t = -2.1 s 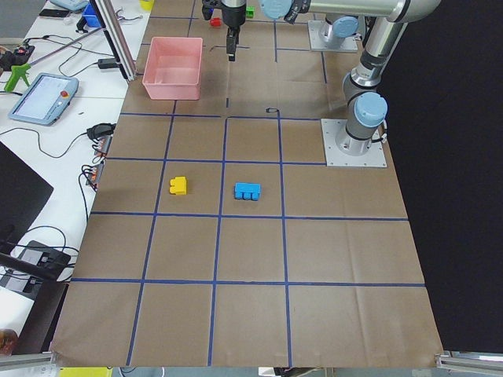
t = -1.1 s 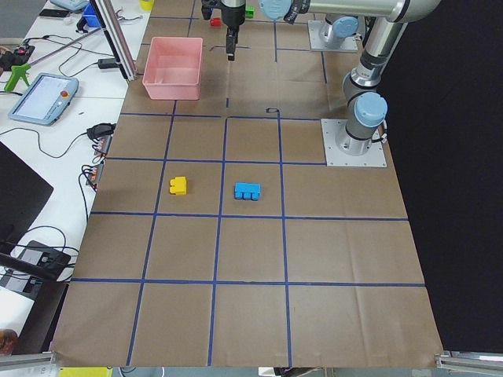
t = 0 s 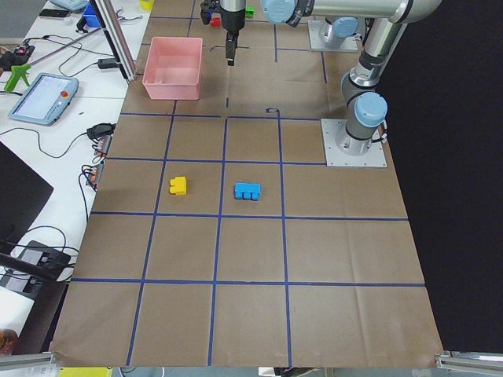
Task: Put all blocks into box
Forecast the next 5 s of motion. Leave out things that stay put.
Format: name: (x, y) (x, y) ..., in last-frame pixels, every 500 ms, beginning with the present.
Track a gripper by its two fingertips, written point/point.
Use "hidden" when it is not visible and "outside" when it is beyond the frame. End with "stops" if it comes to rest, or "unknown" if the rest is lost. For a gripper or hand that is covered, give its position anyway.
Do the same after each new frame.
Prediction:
robot's left gripper: (231, 65)/(234, 49) (231, 101)/(234, 83) (250, 148)/(254, 126) (257, 169)/(259, 145) (249, 185)/(250, 163) (242, 193)/(241, 172) (243, 199)/(242, 177) (242, 204)/(242, 184) (242, 204)/(242, 184) (243, 200)/(243, 186) (245, 197)/(245, 183)
robot's right gripper: outside outside outside outside outside outside (247, 3)/outside (248, 7)/outside (249, 11)/(249, 2) stops

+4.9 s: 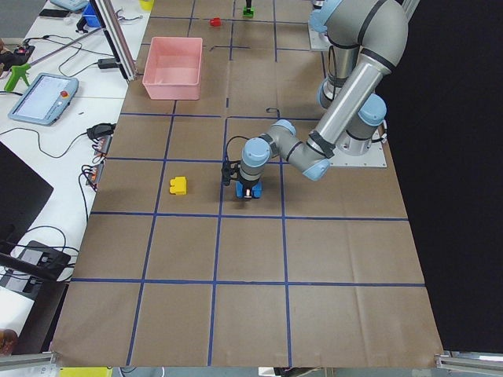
blue block: (249, 189) (239, 174) (225, 151) (202, 105) (179, 60) (172, 60) (170, 72) (169, 80) (169, 80) (169, 80) hidden
green block: (248, 12) (248, 11) (248, 11) hidden hidden hidden hidden hidden hidden (191, 13) (177, 35)
robot's left gripper: (245, 197)/(245, 184) (239, 189)/(239, 175) (211, 154)/(214, 139) (175, 103)/(178, 90) (171, 63)/(172, 52) (169, 66)/(169, 56) (168, 72)/(168, 59) (163, 66)/(163, 50) (156, 76)/(155, 59) (155, 122)/(157, 102) (155, 146)/(170, 129)
robot's right gripper: (249, 11)/(249, 3) (250, 14)/(250, 7) (251, 14)/(251, 9) (249, 9)/(249, 3) outside outside outside outside outside (194, 15)/(196, 10) (177, 42)/(181, 38)

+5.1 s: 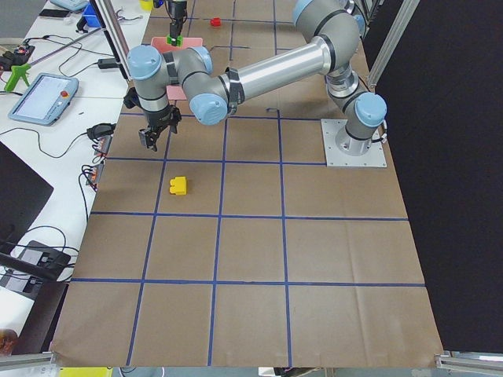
green block: (174, 40) (171, 49) (168, 57) (166, 64) stops
red block: (215, 22) (215, 22) (215, 22) (215, 22) (215, 22) (215, 22) (215, 22) (215, 22) (213, 19) (211, 15) (205, 19)
robot's left gripper: (155, 149)/(173, 132) (164, 164)/(189, 156) (164, 171)/(189, 168) (158, 175)/(182, 174) (162, 179)/(185, 179) (168, 182)/(191, 182) (173, 184)/(195, 185) (171, 184)/(193, 185) stops
robot's right gripper: (175, 45)/(179, 40) (169, 45)/(174, 38) (179, 28)/(182, 19) outside (207, 4)/outside (214, 12)/(213, 4) (216, 21)/(215, 12) (218, 25)/(216, 16) (218, 25)/(217, 21) (215, 20)/(214, 16) (207, 7)/(207, 4)

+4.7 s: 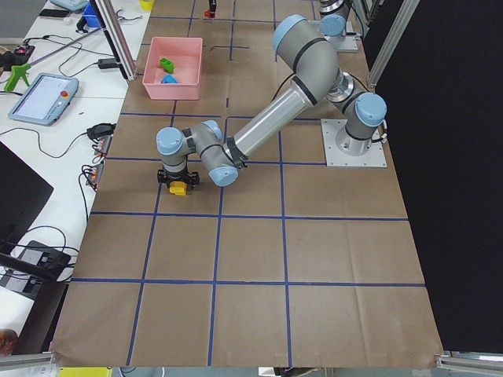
yellow block: (178, 187) (174, 185) (169, 182) (165, 180) (161, 152) (157, 120) (164, 94) (170, 68) (170, 74) (170, 79) (170, 79)
red block: (210, 13) (201, 24) (191, 35) (182, 46) hidden hidden hidden (189, 76) stops
robot's left gripper: (171, 186)/(191, 187) (171, 185)/(188, 186) (170, 185)/(185, 186) (160, 180)/(176, 182) (147, 158)/(164, 157) (148, 124)/(162, 119) (155, 96)/(164, 87) (165, 74)/(169, 63) (169, 76)/(171, 66) (171, 74)/(174, 59) (176, 70)/(181, 54)
robot's right gripper: (211, 12)/(211, 9) (202, 6)/(203, 3) (192, 25)/(194, 24) (183, 47)/(185, 46) (182, 51)/(186, 49) (186, 38)/(190, 34) (205, 14)/(207, 7) (236, 1)/outside outside outside outside

